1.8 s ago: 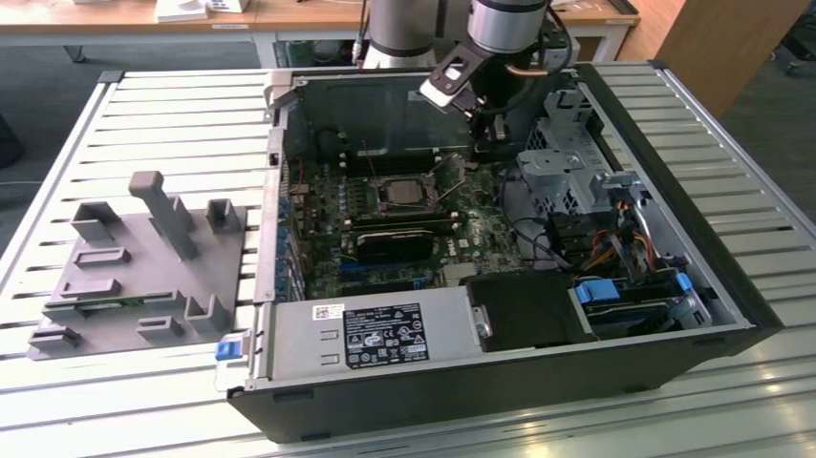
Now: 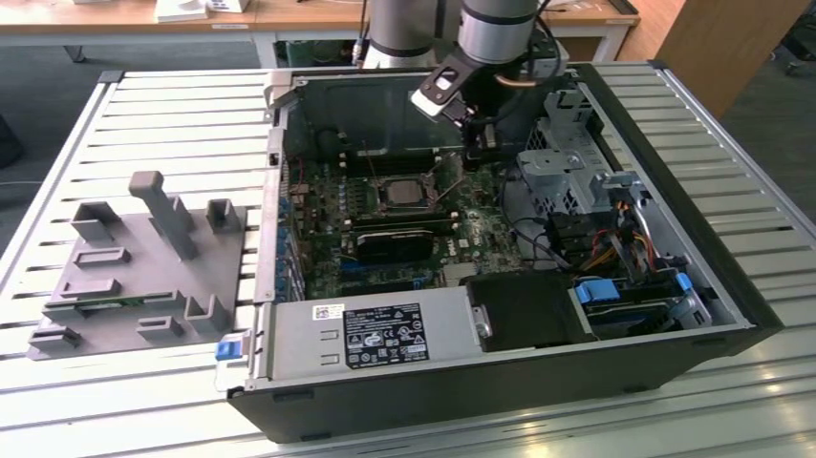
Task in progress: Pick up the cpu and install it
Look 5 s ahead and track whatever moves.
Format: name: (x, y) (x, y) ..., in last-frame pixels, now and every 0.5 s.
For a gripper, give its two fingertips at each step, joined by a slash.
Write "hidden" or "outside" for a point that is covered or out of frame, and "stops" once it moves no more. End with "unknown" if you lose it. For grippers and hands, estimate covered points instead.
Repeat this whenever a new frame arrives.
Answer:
metal CPU socket load plate: (446, 176) (445, 174) (443, 173) (442, 172) (440, 171) (439, 171) (437, 170) (436, 169) (434, 168) (428, 167) (420, 173)
gripper: (467, 176)/(467, 176) (465, 177)/(465, 176) (462, 177)/(462, 177) (460, 177)/(460, 177) (457, 177)/(457, 177) (455, 177)/(455, 177) (455, 177)/(454, 177) (453, 178)/(453, 177) (451, 178)/(451, 177) (447, 178)/(447, 177) (441, 178)/(441, 178)

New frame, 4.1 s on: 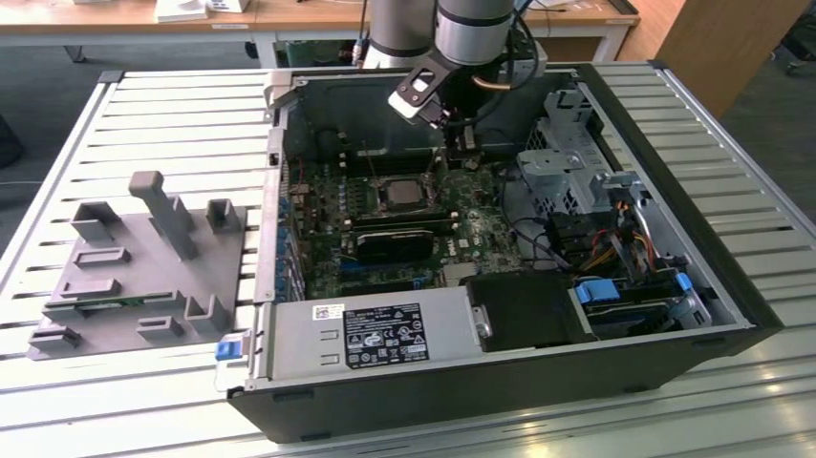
metal CPU socket load plate: (433, 168) (427, 167) (417, 176) (405, 191) stops
gripper: (450, 178)/(450, 177) (446, 178)/(446, 177) (440, 178)/(440, 178) (436, 179)/(436, 179) (429, 182)/(429, 181) (418, 184)/(417, 184) (413, 185)/(412, 185) stops

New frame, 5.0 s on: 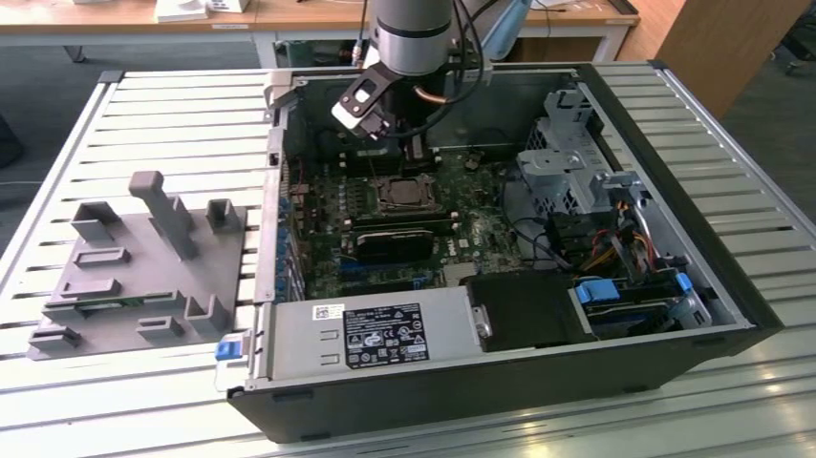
gripper: (409, 186)/(408, 186) (408, 186)/(408, 185) (409, 181)/(409, 181) (409, 175)/(409, 175) (410, 168)/(410, 168) stops

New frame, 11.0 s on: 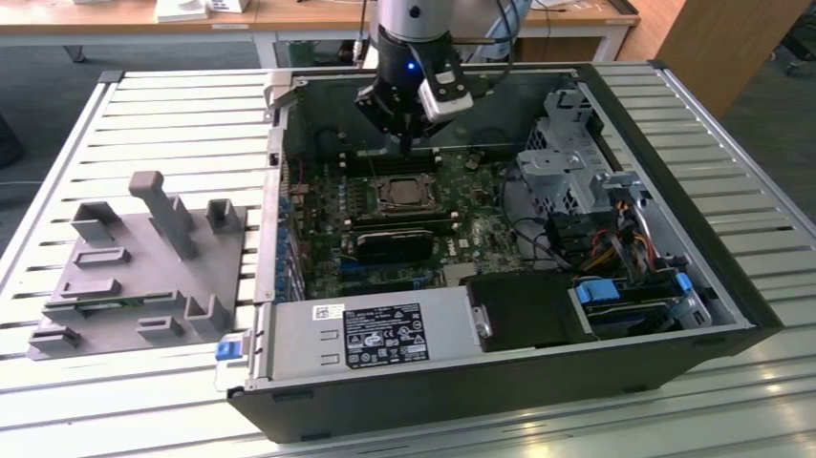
gripper: (405, 167)/(405, 167) (405, 167)/(404, 167) (404, 167)/(404, 167) (400, 167)/(400, 167) (393, 168)/(392, 168) (386, 170)/(386, 170) (376, 172)/(376, 172) (368, 173)/(368, 173) (364, 173)/(363, 173) stops

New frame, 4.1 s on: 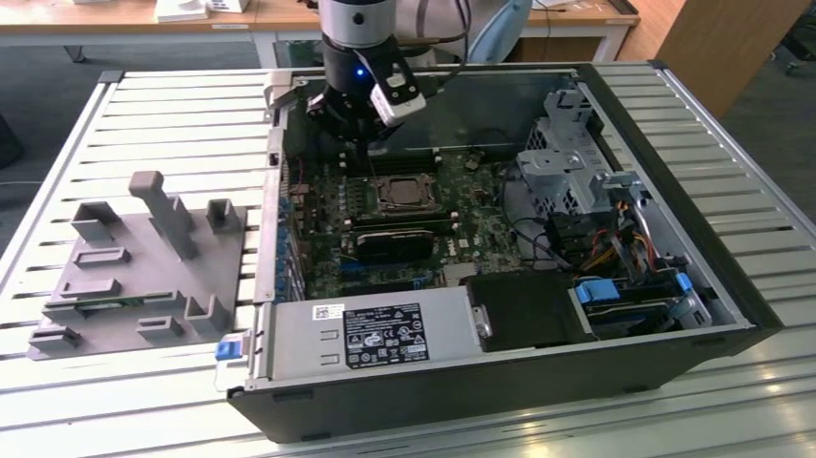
thin metal socket lever: (372, 167) (372, 167) (372, 167) (372, 167) (372, 167) (372, 167) (374, 165) (375, 164) (378, 162) (381, 160) (392, 164)
gripper: (363, 172)/(363, 172) (362, 170)/(361, 170) (360, 168)/(360, 168) (359, 166)/(359, 166) (359, 163)/(358, 163) (360, 162)/(360, 162) (365, 162)/(364, 162) (369, 162)/(369, 162) (372, 162)/(371, 162) (375, 162)/(375, 162) (380, 162)/(379, 162)

